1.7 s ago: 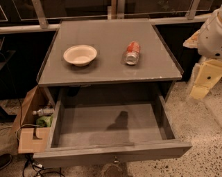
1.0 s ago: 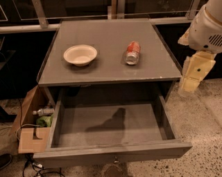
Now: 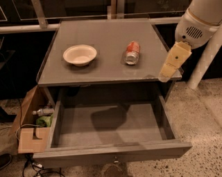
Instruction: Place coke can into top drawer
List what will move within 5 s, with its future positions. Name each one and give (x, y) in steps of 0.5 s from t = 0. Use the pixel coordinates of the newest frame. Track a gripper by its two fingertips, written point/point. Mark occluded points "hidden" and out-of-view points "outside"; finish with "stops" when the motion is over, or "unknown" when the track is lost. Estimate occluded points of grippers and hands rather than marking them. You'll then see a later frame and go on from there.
robot gripper with yellow fingers: (162, 80)/(181, 47) (155, 75)/(177, 47) (148, 70)/(173, 47) (142, 66)/(171, 47) (139, 63)/(171, 46) (137, 62)/(172, 46) (133, 59)/(168, 46) (127, 54)/(163, 46) (125, 51)/(162, 45) (124, 49)/(162, 44) (125, 47)/(162, 43)

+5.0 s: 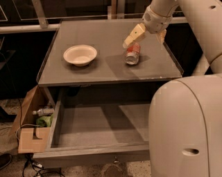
red coke can: (133, 53) (133, 53) (133, 53) (133, 53) (133, 53) (133, 53) (135, 54) (136, 54) (137, 54) (138, 55) (141, 52)
robot gripper with yellow fingers: (125, 47)/(162, 43) (121, 48)/(159, 43) (115, 46)/(155, 40) (113, 47)/(152, 41) (112, 48)/(151, 41) (114, 50)/(151, 44) (119, 56)/(154, 49) (122, 56)/(148, 52) (126, 55)/(146, 51) (130, 54)/(145, 50) (132, 51)/(148, 47)

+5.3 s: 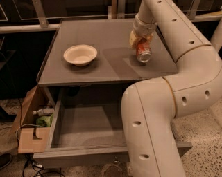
red coke can: (143, 50) (145, 49) (147, 47) (150, 46) (151, 45) (155, 46) (161, 51) (163, 61) (163, 62) (165, 73) (163, 83)
robot gripper with yellow fingers: (133, 48)/(150, 44) (134, 47)/(152, 43) (135, 46)/(153, 41) (137, 44)/(156, 39) (137, 43)/(156, 38) (140, 44)/(160, 39) (145, 48)/(165, 43) (146, 57)/(167, 51) (145, 58)/(166, 52) (146, 68)/(167, 60) (145, 77)/(166, 71)

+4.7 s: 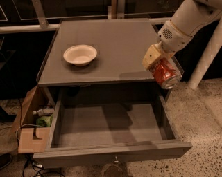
red coke can: (165, 73) (162, 89) (159, 99) (154, 106) (149, 112) (147, 114) (143, 118) (138, 121) (135, 123) (135, 123) (133, 125)
robot gripper with yellow fingers: (145, 68)/(167, 60) (145, 82)/(166, 76) (142, 92)/(162, 86) (138, 99)/(158, 95) (135, 104)/(154, 102) (134, 106)/(153, 104) (130, 109)/(149, 108) (127, 111)/(145, 111) (126, 113)/(143, 114) (126, 114)/(143, 115) (126, 115)/(142, 117)

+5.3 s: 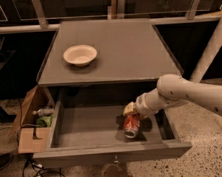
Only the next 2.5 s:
red coke can: (132, 126) (131, 127) (130, 129) (129, 129) (128, 129) (126, 129)
robot gripper with yellow fingers: (125, 116)/(140, 119) (124, 118)/(140, 121) (123, 120)/(139, 123) (122, 120)/(138, 123) (120, 119)/(137, 123) (118, 118)/(136, 123)

